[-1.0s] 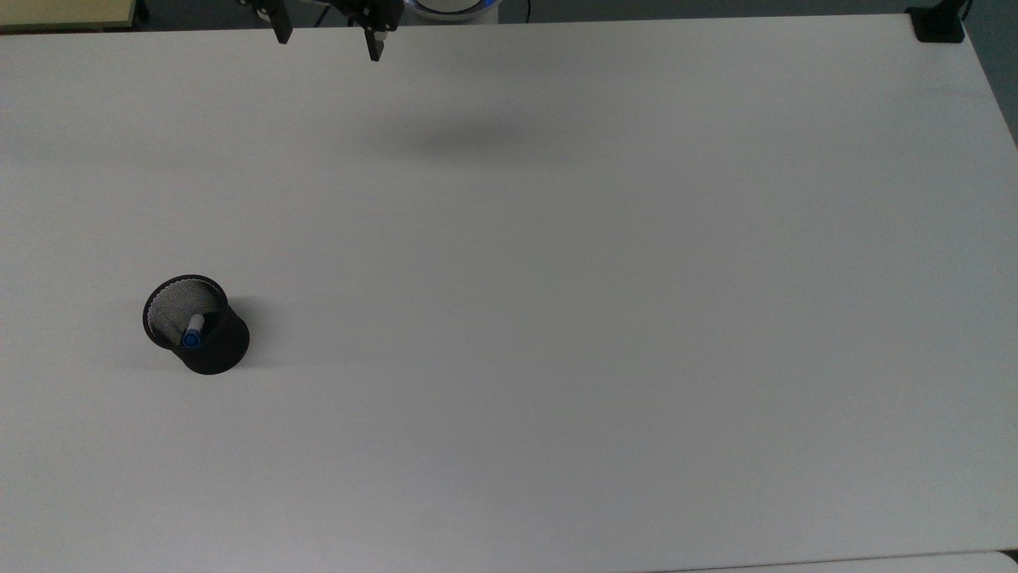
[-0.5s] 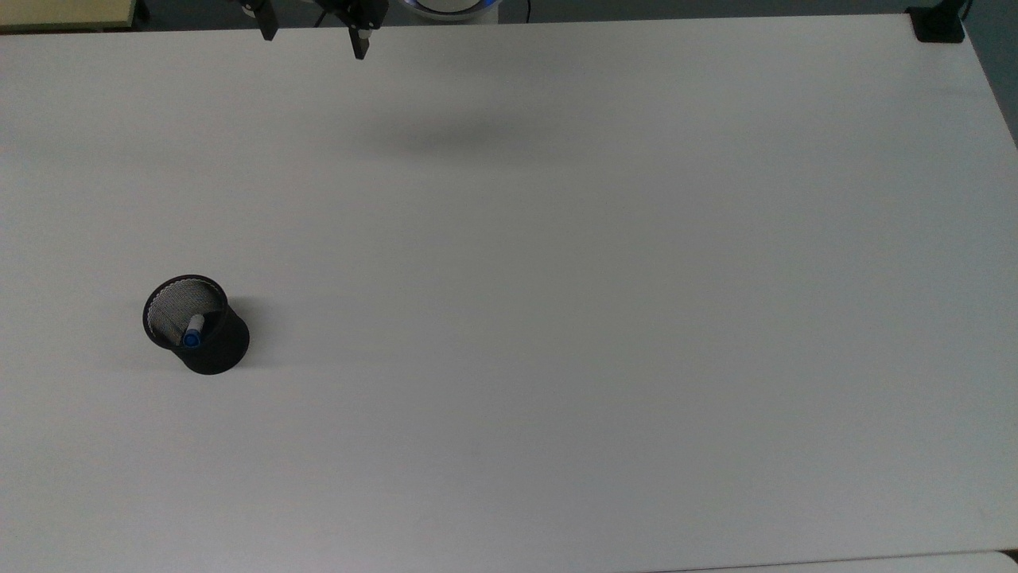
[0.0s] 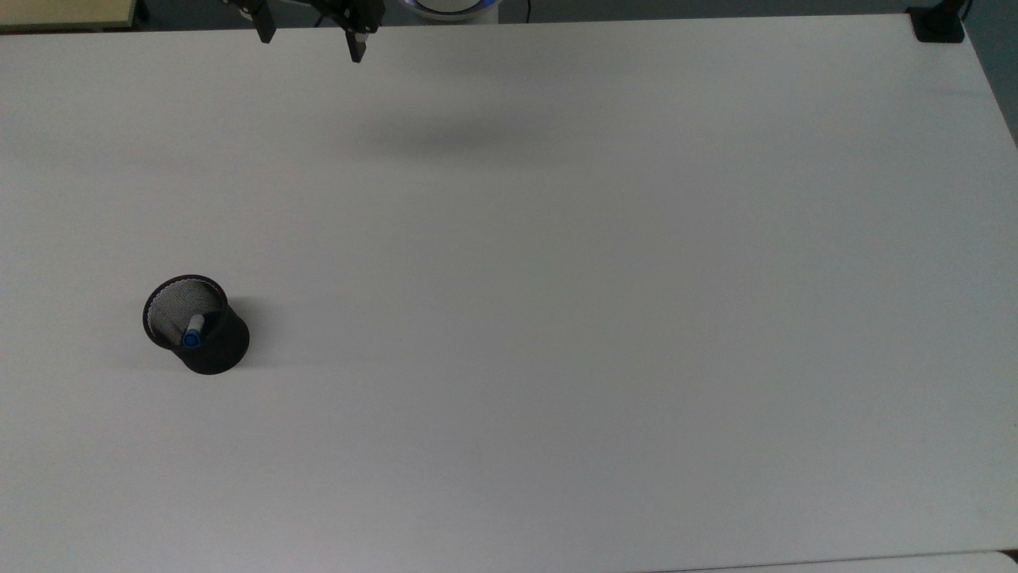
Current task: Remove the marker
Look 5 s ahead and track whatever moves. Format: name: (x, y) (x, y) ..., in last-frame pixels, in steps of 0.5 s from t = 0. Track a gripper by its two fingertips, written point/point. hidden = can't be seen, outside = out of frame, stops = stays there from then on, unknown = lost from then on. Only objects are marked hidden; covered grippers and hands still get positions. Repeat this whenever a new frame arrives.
white marker with blue cap: (194, 331) (194, 331) (194, 331) (194, 331) (194, 331) (194, 331) (194, 331) (194, 331) (194, 331) (193, 331) (162, 333)
gripper: (272, 38)/(355, 56) (241, 48)/(320, 70) (226, 69)/(302, 90) (154, 157)/(225, 184) (136, 242)/(204, 265) (130, 295)/(193, 315) (160, 320)/(223, 335) (166, 334)/(221, 346) (168, 338)/(214, 347) (179, 342)/(196, 346) (140, 339)/(159, 343)

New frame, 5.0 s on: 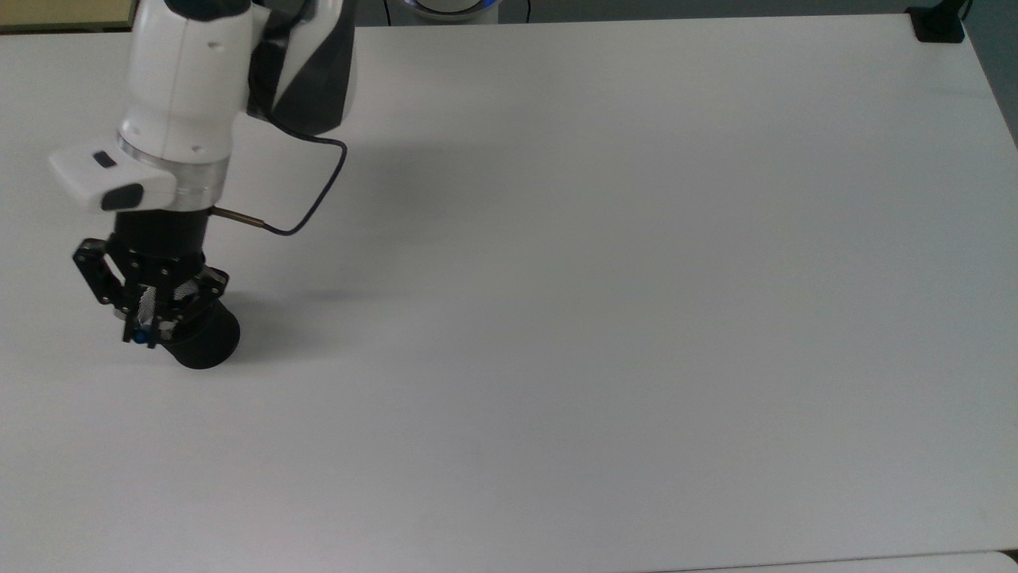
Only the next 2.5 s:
white marker with blue cap: (161, 333) (101, 296) (212, 262) (392, 218) hidden hidden
gripper: (135, 338)/(153, 342) (55, 291)/(75, 298) (168, 283)/(185, 289) (395, 235)/(411, 237) (459, 216)/(473, 217) (473, 224)/(487, 224)

